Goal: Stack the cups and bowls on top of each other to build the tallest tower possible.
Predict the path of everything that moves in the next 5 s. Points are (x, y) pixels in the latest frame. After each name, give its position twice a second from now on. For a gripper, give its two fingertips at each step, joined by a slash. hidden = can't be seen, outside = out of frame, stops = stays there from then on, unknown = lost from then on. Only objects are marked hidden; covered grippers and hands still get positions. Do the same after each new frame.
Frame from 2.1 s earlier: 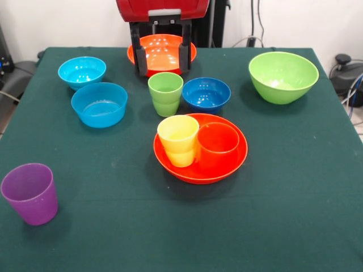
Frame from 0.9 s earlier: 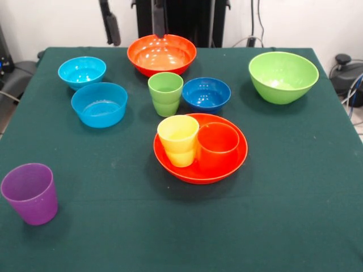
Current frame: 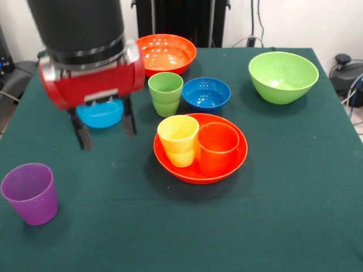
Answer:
gripper: (132, 125)/(99, 133) (115, 162)/(85, 173) (103, 170)/(73, 181) (89, 148)/(55, 158) (72, 130)/(34, 140) (72, 134)/(36, 144) (57, 137)/(21, 146) (57, 145)/(22, 154) (73, 160)/(41, 170) (84, 166)/(55, 176) (89, 169)/(60, 179)

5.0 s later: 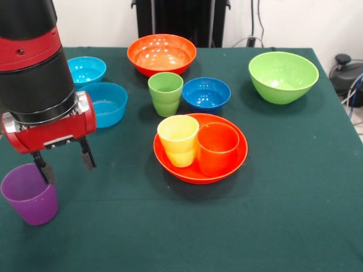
gripper: (89, 170)/(60, 179) (85, 173)/(57, 182) (81, 173)/(53, 181) (79, 172)/(51, 181) (69, 171)/(41, 179) (60, 172)/(32, 179) (60, 176)/(32, 183) (62, 178)/(35, 185) (66, 177)/(39, 184) (70, 177)/(44, 184) (70, 180)/(44, 187)

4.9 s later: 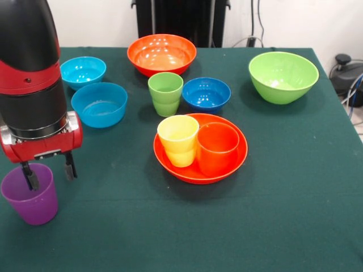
purple cup: (31, 194) (31, 194) (31, 194) (30, 195) (28, 201) (27, 201) (27, 201) (26, 191) (28, 182) (55, 176) (82, 172)
gripper: (70, 179)/(44, 186) (72, 180)/(46, 187) (71, 184)/(44, 192) (70, 189)/(43, 196) (55, 192)/(55, 192) (53, 192)/(53, 192) (53, 191)/(53, 191) (52, 181)/(52, 181) (58, 169)/(58, 169) (81, 161)/(81, 161) (113, 158)/(113, 158)

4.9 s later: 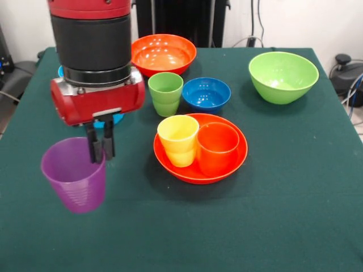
purple cup: (75, 174) (111, 164) (129, 150) (134, 141) (143, 132) (158, 126) (166, 124) (170, 125) (175, 126) (178, 126) (181, 126)
gripper: (106, 159)/(106, 159) (140, 148)/(140, 148) (157, 134)/(157, 134) (158, 125)/(158, 125) (170, 116)/(170, 116) (183, 112)/(183, 112) (192, 110)/(192, 110) (196, 112)/(196, 112) (201, 113)/(201, 113) (203, 113)/(203, 113) (205, 113)/(205, 113)

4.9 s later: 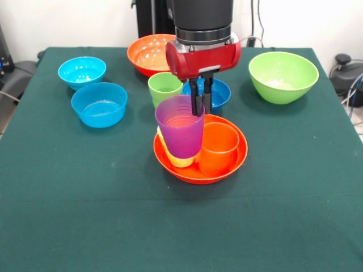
purple cup: (180, 126) (182, 126) (184, 132) (187, 139) (187, 140) (186, 139) (185, 138) (181, 137) (181, 135) (180, 133) (177, 129)
yellow cup: (179, 141) (179, 141) (178, 142) (178, 144) (181, 149) stops
gripper: (205, 113)/(205, 113) (207, 113)/(207, 113) (207, 118)/(207, 118) (209, 123)/(209, 123) (209, 124)/(209, 124) (209, 124)/(209, 124) (209, 124)/(209, 124) (204, 123)/(204, 123) (204, 121)/(204, 121) (204, 120)/(204, 120) (202, 114)/(202, 114)

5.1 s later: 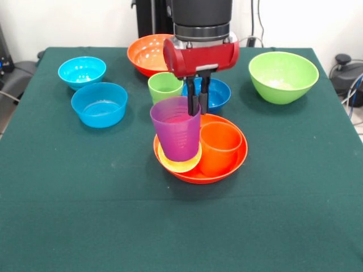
purple cup: (176, 128) (174, 118) (171, 106) (167, 100) (166, 92) (168, 87) (171, 88) (171, 89) (172, 92) (175, 93) (184, 91)
gripper: (201, 114)/(201, 114) (199, 105)/(199, 105) (198, 91)/(198, 91) (191, 86)/(191, 86) (188, 81)/(188, 81) (190, 75)/(190, 75) (194, 77)/(194, 77) (195, 78)/(195, 78) (195, 79)/(195, 79) (197, 81)/(197, 81) (205, 80)/(205, 80)

